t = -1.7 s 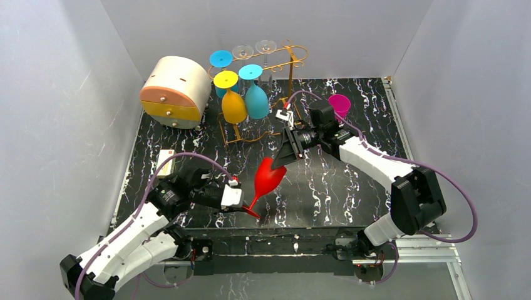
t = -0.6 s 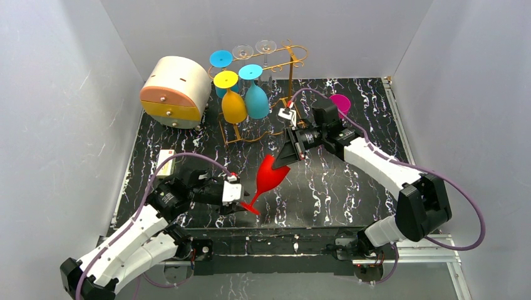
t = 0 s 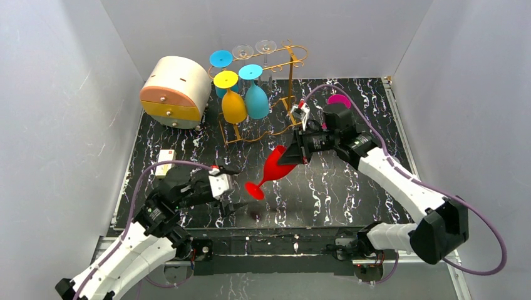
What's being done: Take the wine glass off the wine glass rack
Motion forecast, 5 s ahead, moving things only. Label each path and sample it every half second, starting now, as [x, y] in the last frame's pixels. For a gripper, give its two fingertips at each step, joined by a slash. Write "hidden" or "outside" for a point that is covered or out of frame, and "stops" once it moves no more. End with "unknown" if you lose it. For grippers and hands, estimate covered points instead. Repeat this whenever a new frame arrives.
red wine glass: [273, 169] [316, 152] [362, 142] [362, 129] [359, 124] stops
robot's left gripper: [241, 172]/[249, 201] [209, 152]/[234, 162] [183, 155]/[211, 156] [171, 161]/[199, 158] [168, 164]/[196, 160] [169, 166]/[198, 161] [172, 166]/[200, 162] [172, 166]/[200, 162] [176, 166]/[204, 163] stops
robot's right gripper: [277, 161]/[277, 161] [309, 142]/[309, 142] [357, 138]/[357, 138] [359, 117]/[359, 117] [356, 114]/[356, 114] [354, 114]/[354, 114] [353, 112]/[354, 112] [353, 104]/[356, 105] [325, 109]/[331, 114] [268, 111]/[276, 115] [258, 86]/[267, 93]

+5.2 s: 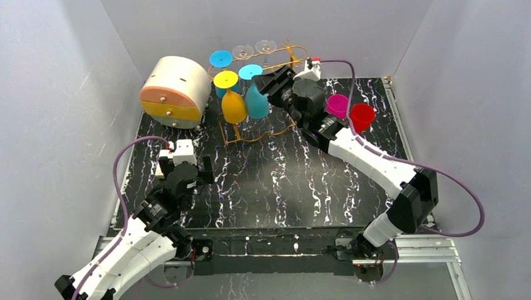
light blue wine glass: [255, 94] [255, 94] [254, 94] [255, 96] [258, 91] [260, 88] [266, 89] [263, 94] [265, 103] [271, 124] [274, 149]
robot's left gripper: [179, 165]/[207, 163] [180, 165]/[208, 164] [181, 165]/[209, 164] [183, 164]/[211, 164] [185, 164]/[213, 165] [186, 164]/[213, 165] [186, 164]/[214, 165] [186, 164]/[214, 165] [187, 164]/[214, 165] [183, 163]/[211, 162] [202, 164]/[227, 165]
robot's right gripper: [254, 77]/[264, 85] [251, 73]/[258, 78] [253, 70]/[260, 75] [253, 68]/[260, 72] [256, 67]/[260, 68] [257, 65]/[257, 65] [257, 64]/[257, 64] [264, 66]/[264, 66] [261, 71]/[261, 71] [263, 81]/[263, 81] [271, 122]/[271, 122]

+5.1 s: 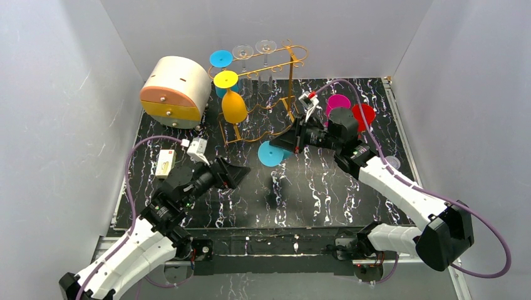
light blue wine glass: [275, 152] [272, 157] [269, 162] [266, 159] [263, 156] [261, 154] [262, 155] [261, 155] [261, 149] [265, 151] [270, 160]
robot's left gripper: [235, 166]/[249, 167] [259, 163]/[264, 165] [265, 167]/[265, 168] [260, 166]/[260, 166] [261, 165]/[261, 166] [260, 166]/[261, 166] [261, 166]/[261, 166] [260, 166]/[261, 166] [255, 165]/[261, 170] [232, 160]/[250, 161] [222, 160]/[244, 155]
robot's right gripper: [270, 141]/[270, 141] [267, 150]/[267, 150] [267, 157]/[267, 155] [274, 171]/[274, 163] [270, 167]/[269, 165] [269, 166]/[269, 166] [268, 169]/[267, 168] [265, 167]/[265, 166] [265, 163]/[265, 163] [273, 179]/[273, 179] [280, 190]/[280, 190]

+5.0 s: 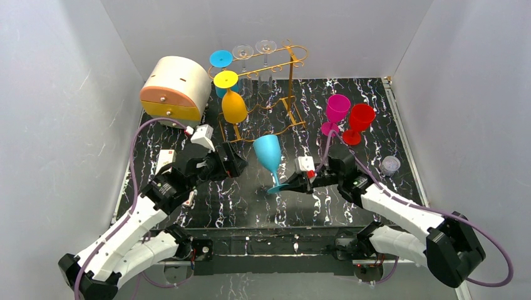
light blue wine glass: [270, 160] [270, 164] [267, 171] [262, 172] [261, 173] [259, 173] [256, 175] [252, 173] [234, 167] [241, 174] [241, 173]
robot's left gripper: [224, 165]/[246, 161] [224, 145]/[242, 135] [241, 153]/[252, 143] [241, 161]/[251, 159] [244, 161]/[247, 161] [244, 161]/[244, 161] [241, 161]/[241, 161] [237, 158]/[237, 158] [226, 156]/[227, 157] [219, 157]/[219, 157] [225, 160]/[226, 160]
robot's right gripper: [278, 187]/[278, 187] [283, 196]/[283, 196] [282, 197]/[282, 197] [278, 195]/[278, 195] [277, 195]/[277, 195] [277, 194]/[277, 194] [278, 197]/[275, 191] [280, 200]/[276, 188] [278, 192]/[279, 168] [260, 127]/[278, 121] [251, 149]/[262, 146]

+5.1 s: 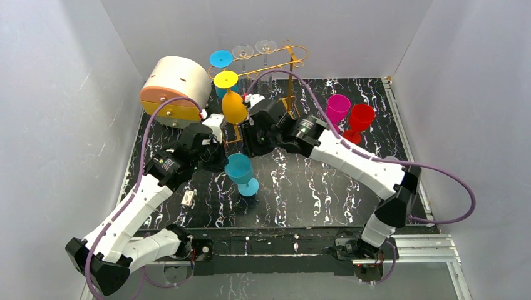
light blue wine glass: [241, 173] [241, 172] [248, 168] [280, 149] [321, 123] stops
robot's left gripper: [227, 161]/[228, 161] [228, 160]/[228, 160] [223, 157]/[240, 159] [203, 153]/[229, 154] [200, 159]/[226, 160] [197, 160]/[224, 161] [197, 161]/[224, 162] [198, 162]/[224, 163] [199, 161]/[226, 161] [196, 142]/[218, 134] [200, 101]/[213, 88]
robot's right gripper: [243, 152]/[251, 149] [248, 159]/[248, 159] [254, 153]/[254, 153] [286, 142]/[286, 142] [336, 117]/[336, 117] [338, 120]/[338, 120] [336, 121]/[337, 122] [332, 115]/[338, 117] [310, 101]/[322, 107] [273, 122]/[282, 128] [282, 122]/[291, 128]

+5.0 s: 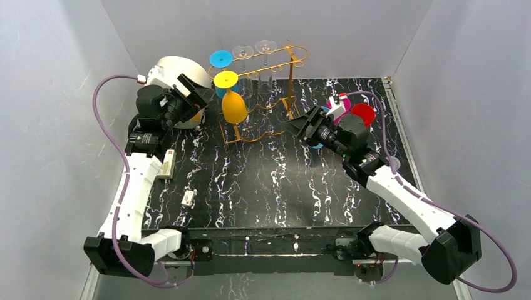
yellow wine glass: [231, 99] [231, 99] [232, 99] [230, 98] [231, 97] [232, 96] [233, 97] [231, 105] [234, 126] [245, 147] [247, 149]
robot's left gripper: [199, 103]/[213, 90] [210, 88]/[217, 79] [214, 83]/[218, 77] [218, 78]/[219, 77] [219, 79]/[219, 78] [220, 77]/[220, 76] [221, 81]/[221, 80] [220, 88]/[220, 87] [229, 130]/[230, 130] [238, 139]/[239, 139] [242, 142]/[242, 142]
robot's right gripper: [281, 123]/[290, 129] [290, 117]/[299, 122] [292, 117]/[301, 123] [294, 117]/[304, 124] [295, 116]/[305, 123] [295, 116]/[305, 123] [295, 116]/[305, 123] [294, 117]/[304, 123] [272, 131]/[279, 131] [254, 144]/[257, 142] [254, 147]/[254, 147]

